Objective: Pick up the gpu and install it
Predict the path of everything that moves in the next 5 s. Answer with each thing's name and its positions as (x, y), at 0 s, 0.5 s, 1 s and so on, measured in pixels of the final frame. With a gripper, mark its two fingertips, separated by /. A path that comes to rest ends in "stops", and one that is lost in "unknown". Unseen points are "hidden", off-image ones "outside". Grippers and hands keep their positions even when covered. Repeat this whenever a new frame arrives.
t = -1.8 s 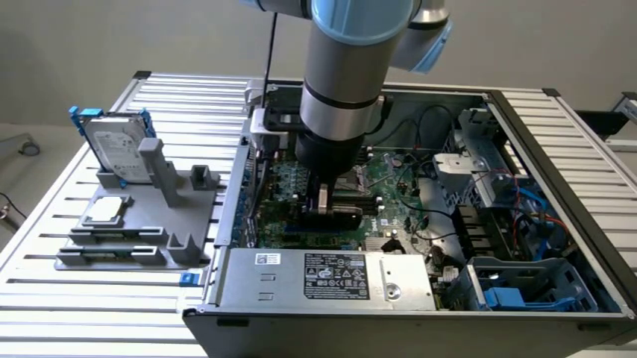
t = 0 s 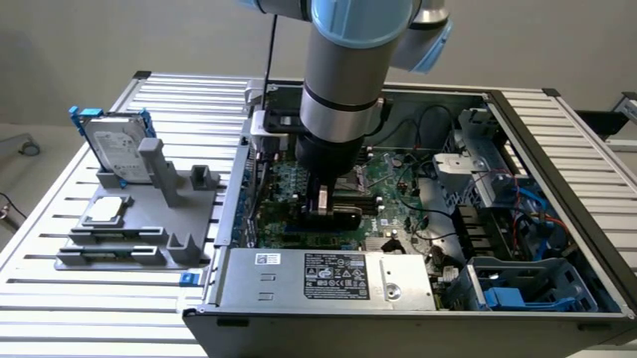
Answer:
gripper: (312, 207)/(312, 219) (312, 205)/(312, 219) (312, 198)/(312, 212) (312, 192)/(312, 202) (312, 196)/(312, 196) (312, 196)/(312, 196) (312, 196)/(312, 196) (312, 196)/(312, 196) (312, 196)/(312, 196) (312, 195)/(312, 195) (307, 194)/(307, 195)

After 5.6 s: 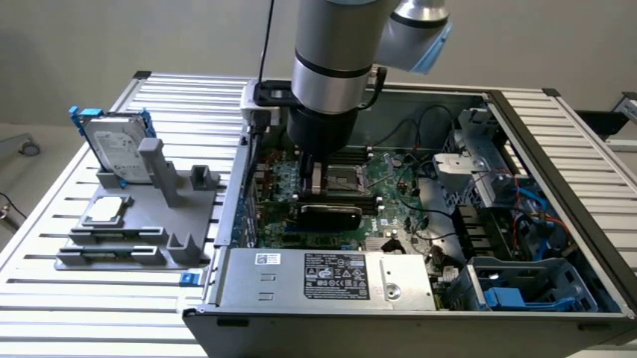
gripper: (306, 197)/(306, 197) (306, 198)/(306, 199) (306, 198)/(306, 199) (306, 199)/(306, 200) (306, 201)/(306, 201) (306, 202)/(306, 202) (306, 199)/(306, 200) (306, 192)/(306, 192) (302, 191)/(302, 191) (294, 192)/(294, 192) (287, 195)/(287, 196)

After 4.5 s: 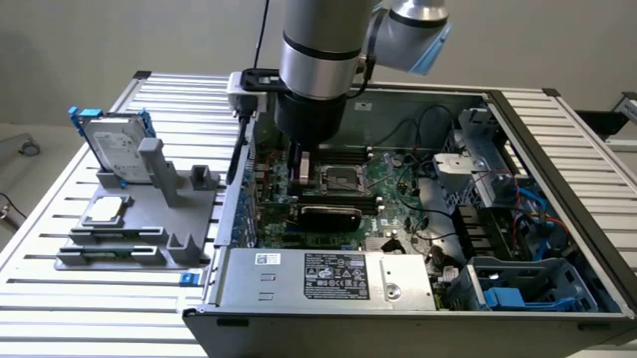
gripper: (294, 192)/(294, 192) (287, 195)/(287, 196) (281, 199)/(281, 199) (277, 199)/(277, 200) (273, 198)/(273, 198) (268, 197)/(268, 198) (264, 197)/(264, 197) stops

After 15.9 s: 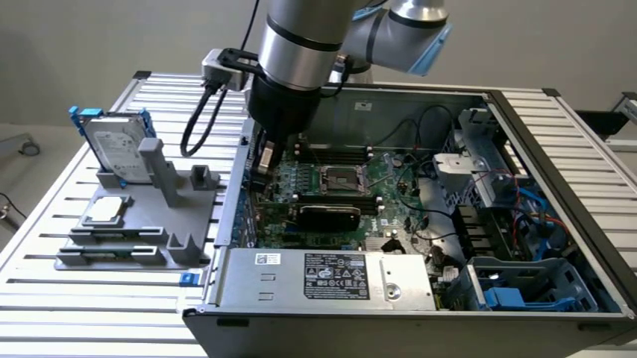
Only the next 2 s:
gripper: (258, 188)/(257, 188) (261, 184)/(261, 184) (268, 184)/(268, 184) (276, 185)/(276, 185) (287, 186)/(287, 186)

